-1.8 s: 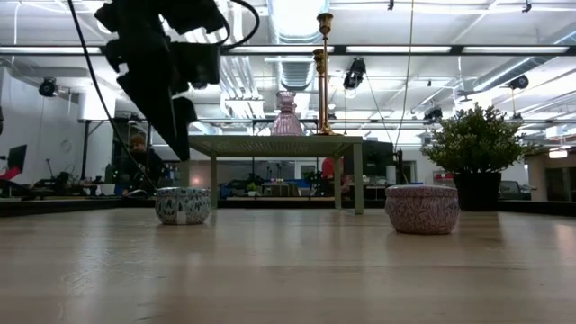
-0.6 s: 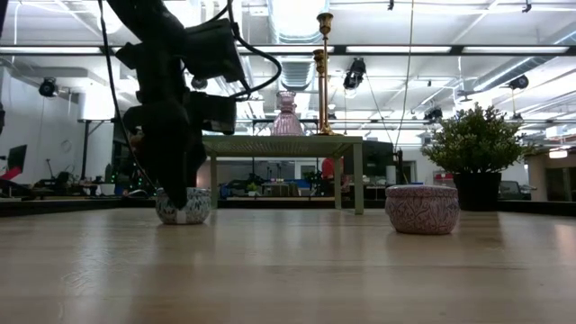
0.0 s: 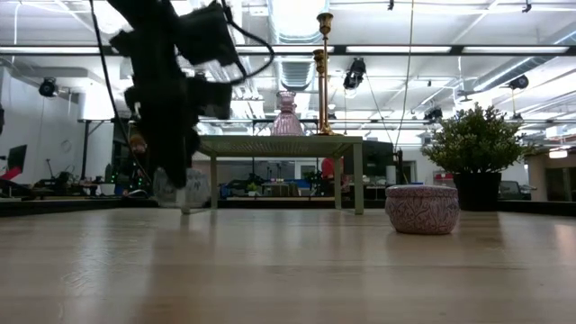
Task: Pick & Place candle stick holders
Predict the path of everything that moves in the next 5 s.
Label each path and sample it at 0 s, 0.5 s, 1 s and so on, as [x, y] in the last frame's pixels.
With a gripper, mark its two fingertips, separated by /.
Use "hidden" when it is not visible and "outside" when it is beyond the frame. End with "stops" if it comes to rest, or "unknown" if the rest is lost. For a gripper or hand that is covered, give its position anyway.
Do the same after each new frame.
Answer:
green and white patterned candle tin: [182, 188] [187, 105] [228, 88] [242, 125] [247, 138] stops
robot's left gripper: [187, 188]/[180, 180] [193, 113]/[192, 95] [226, 94]/[236, 83] [237, 126]/[251, 121] [240, 141]/[254, 137] [241, 141]/[255, 137] [238, 136]/[253, 132] [220, 100]/[230, 90] [186, 63]/[179, 40] [100, 83]/[48, 44] [32, 120]/outside

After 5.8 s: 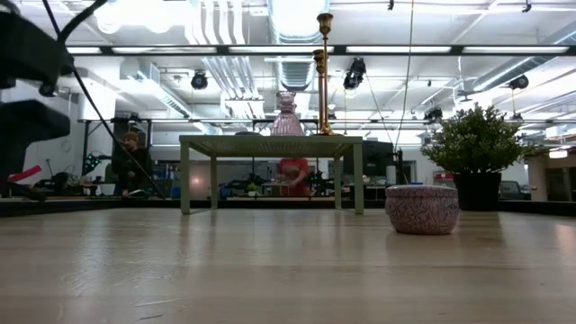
grey and white patterned candle tin: hidden hidden hidden [50, 130] [129, 122] [209, 114] [242, 116] [245, 125] [247, 130] stops
robot's left gripper: outside outside outside [86, 106]/[45, 78] [198, 75]/[200, 57] [232, 105]/[245, 97] [235, 129]/[247, 126] [240, 130]/[253, 127] [241, 130]/[255, 127] [228, 117]/[241, 112] [229, 64]/[240, 47]
robot's right gripper: outside outside outside outside outside outside outside outside outside outside [392, 51]/[393, 59]

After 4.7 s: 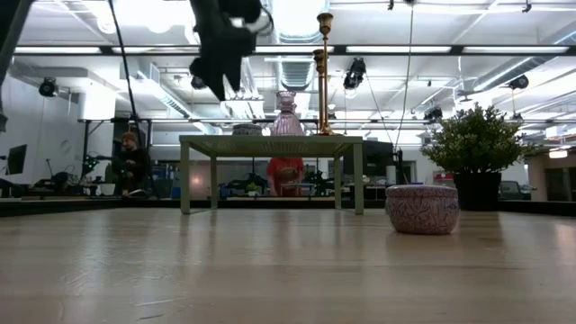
pink patterned candle tin: [422, 210] [422, 210] [416, 210] [405, 210] [379, 210] [275, 211] [147, 212] [76, 211] stops
robot's left gripper: [224, 99]/[237, 90] [228, 44]/[240, 19] [246, 21]/outside [247, 15]/outside [247, 15]/outside [233, 13]/outside [220, 9]/outside [161, 22]/outside [87, 84]/[26, 40] [79, 131]/[11, 90] [93, 168]/[45, 143]
robot's right gripper: outside [413, 85]/[414, 101] [428, 134]/[424, 163] [437, 177]/[426, 194] [400, 212]/[394, 218] [323, 213]/[329, 217] [157, 215]/[192, 223] [160, 127]/[186, 143] [278, 41]/[278, 42] [371, 21]/[371, 21] [405, 4]/[405, 4]

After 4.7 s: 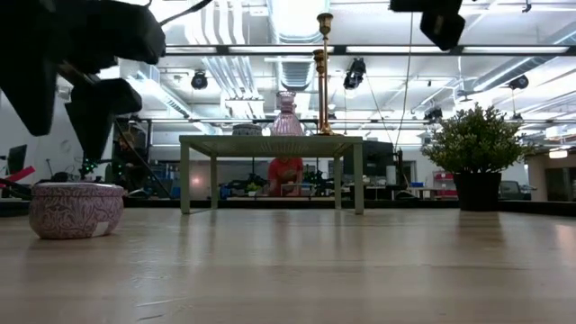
pink patterned candle tin: [76, 211] [76, 211] [76, 211] [91, 211] [96, 209] [114, 202] [149, 172] [200, 126] [227, 108] [242, 125] [243, 126]
robot's left gripper: [91, 153]/[38, 127] [94, 176]/[48, 152] [94, 201]/[49, 186] [107, 214]/[67, 208] [105, 219]/[72, 213] [123, 211]/[98, 201] [153, 186]/[144, 165] [195, 140]/[205, 121] [225, 110]/[243, 98] [232, 133]/[250, 126] [234, 133]/[256, 124]
robot's right gripper: [392, 9]/[392, 9] [410, 3]/[410, 3] [409, 7]/[409, 7] [412, 5]/[412, 5] [427, 52]/[427, 52] [436, 95]/[436, 95] [459, 60]/[459, 60] [460, 63]/[460, 63] stops

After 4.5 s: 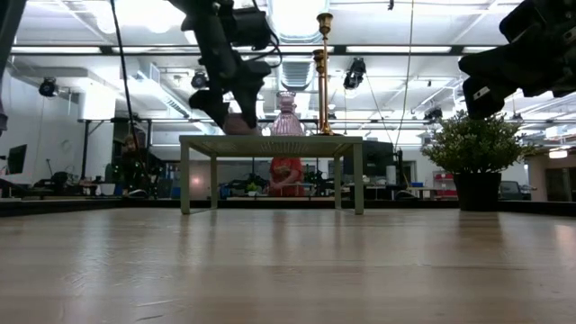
robot's left gripper: [232, 133]/[250, 126] [234, 133]/[256, 124] [243, 111]/[266, 98] [237, 68]/[243, 60] [211, 8]/[211, 8] [174, 51]/[174, 51] [139, 35]/[139, 35] [126, 36]/[126, 36] [130, 75]/[130, 74] [119, 75]/[119, 75] [118, 75]/[117, 75]
robot's right gripper: [460, 64]/[460, 64] [460, 65]/[460, 65] [460, 65]/[460, 65] [460, 63]/[459, 63] [459, 58]/[459, 58] [460, 63]/[459, 63] [460, 60]/[460, 60] [467, 39]/[467, 39] [471, 92]/[471, 92] [473, 103]/[472, 103] [473, 103]/[472, 103]

